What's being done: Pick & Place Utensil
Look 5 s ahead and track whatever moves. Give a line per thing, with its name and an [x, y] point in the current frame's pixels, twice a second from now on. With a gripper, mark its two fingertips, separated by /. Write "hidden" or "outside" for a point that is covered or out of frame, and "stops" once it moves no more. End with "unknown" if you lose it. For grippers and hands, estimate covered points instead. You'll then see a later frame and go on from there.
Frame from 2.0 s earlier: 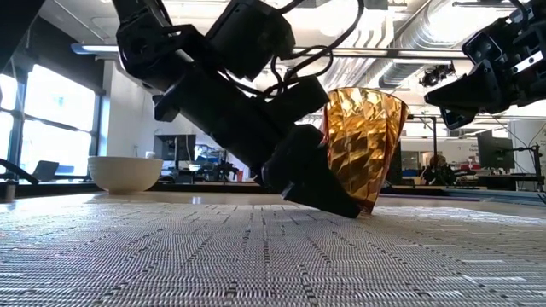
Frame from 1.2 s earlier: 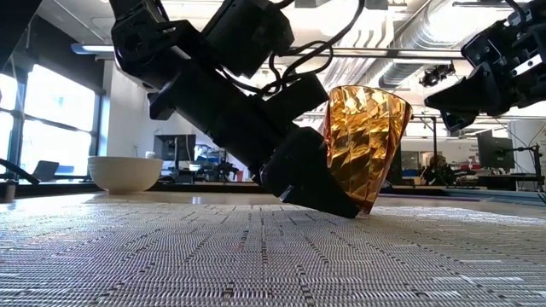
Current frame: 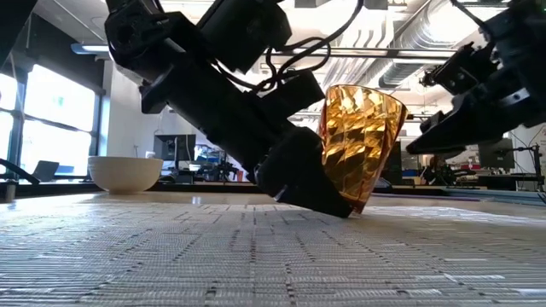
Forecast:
amber plastic cup: [358, 147] [357, 147] [352, 148] [353, 148] [350, 147] [348, 147] [345, 147] [344, 147] [343, 147] [341, 147] [338, 148]
robot's left gripper: [327, 201]/[348, 216] [324, 206]/[344, 221] [320, 209]/[342, 223] [317, 210]/[343, 226] [313, 205]/[335, 219] [313, 204]/[336, 217] [312, 201]/[335, 216] [311, 199]/[336, 214] [308, 201]/[331, 215] [304, 204]/[325, 217] [296, 207]/[317, 223]
robot's right gripper: [412, 145]/[405, 149] [395, 153]/[385, 159] [394, 155]/[382, 160] [394, 155]/[382, 160] [395, 159]/[384, 163] [409, 181]/[395, 185] [411, 204]/[396, 204] [415, 213]/[400, 212] [424, 224]/[408, 221] stops

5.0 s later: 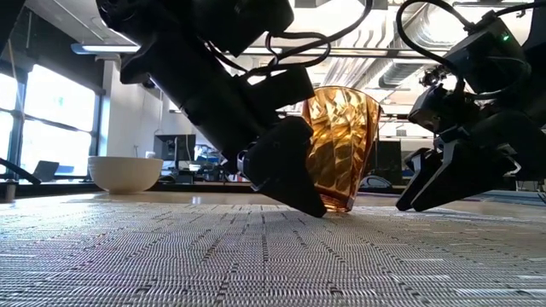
amber plastic cup: [338, 148] [323, 151] [312, 154] [312, 155] [312, 155] [314, 155] [321, 154] [337, 143] [365, 132] [421, 151] [442, 158]
robot's left gripper: [296, 207]/[317, 223] [272, 194]/[285, 213] [215, 176]/[217, 200] [207, 167]/[212, 178] [205, 184]/[205, 194] [207, 207]/[204, 215] [223, 208]/[223, 216] [224, 207]/[224, 216] [221, 211]/[218, 219] [236, 208]/[233, 212] [236, 207]/[242, 207]
robot's right gripper: [423, 225]/[409, 222] [422, 225]/[409, 222] [407, 208]/[395, 205] [391, 175]/[382, 174] [364, 183]/[355, 181] [346, 197]/[335, 191] [323, 170]/[312, 173] [315, 151]/[305, 158] [370, 123]/[358, 136] [432, 152]/[414, 165] [445, 166]/[420, 173]

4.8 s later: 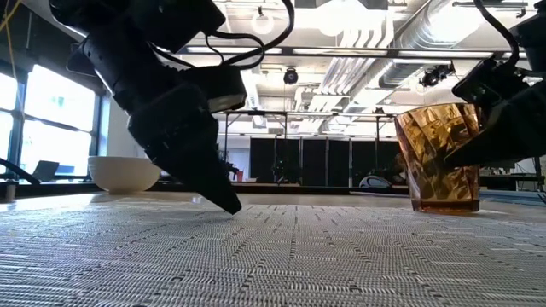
robot's left gripper: [236, 207]/[240, 209] [242, 202]/[249, 200] [240, 200]/[253, 198] [226, 198]/[240, 201] [206, 207]/[210, 215] [200, 209]/[211, 210] [218, 169]/[223, 172] [218, 151]/[223, 167] [216, 156]/[217, 172] [213, 168]/[208, 181] [215, 172]/[208, 180]
robot's right gripper: [444, 164]/[419, 172] [450, 170]/[421, 176] [506, 192]/[459, 194] outside/[514, 158] outside outside/[544, 184] [476, 133]/[480, 135] [400, 144]/[419, 142] [384, 188]/[400, 184] [381, 198]/[393, 197] [383, 198]/[390, 198]

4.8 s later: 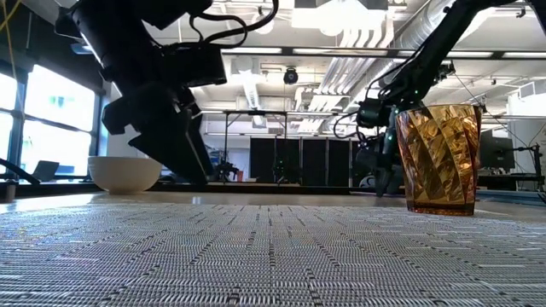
blue straw: [411, 196] [410, 194] [409, 193] [389, 145] [400, 68] [400, 36] [411, 76] [395, 107] stops
robot's left gripper: [214, 172]/[207, 181] [216, 172]/[209, 179] [215, 173]/[207, 180] [215, 173]/[208, 180] [217, 172]/[210, 178] [217, 172]/[210, 178] [222, 170]/[215, 174] [222, 170]/[216, 174] [222, 170]/[216, 174] [222, 170]/[216, 174] [258, 140]/[265, 128]
robot's right gripper: [382, 198]/[391, 198] [386, 198]/[389, 198] [381, 192]/[381, 192] [352, 136]/[352, 136] [359, 31]/[359, 32] outside [389, 21]/[387, 25] [392, 21]/[389, 29] outside outside outside

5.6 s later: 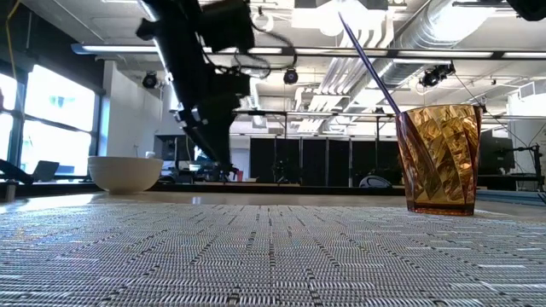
white bowl: [125, 174] [125, 174] [125, 174] [125, 174] [125, 174] [122, 174] [124, 170] [125, 151] [121, 121] [123, 83] [267, 81]
robot's left gripper: [218, 160]/[230, 164] [154, 135]/[162, 145] [135, 154]/[147, 156] [138, 161]/[148, 161] [128, 169]/[134, 170] [128, 169]/[130, 170] [130, 165]/[130, 165] [123, 136]/[123, 136] [68, 96]/[67, 96] [20, 48]/[19, 48] [154, 84]/[153, 84]

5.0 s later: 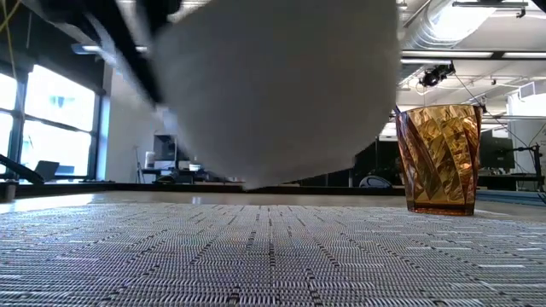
white bowl: [277, 81] [309, 119] [310, 145] [320, 153] stops
robot's left gripper: [168, 91]/[167, 91] [209, 128]/[207, 129] [226, 128]/[223, 128] [239, 111]/[217, 114] [241, 11]/outside outside outside outside outside outside outside

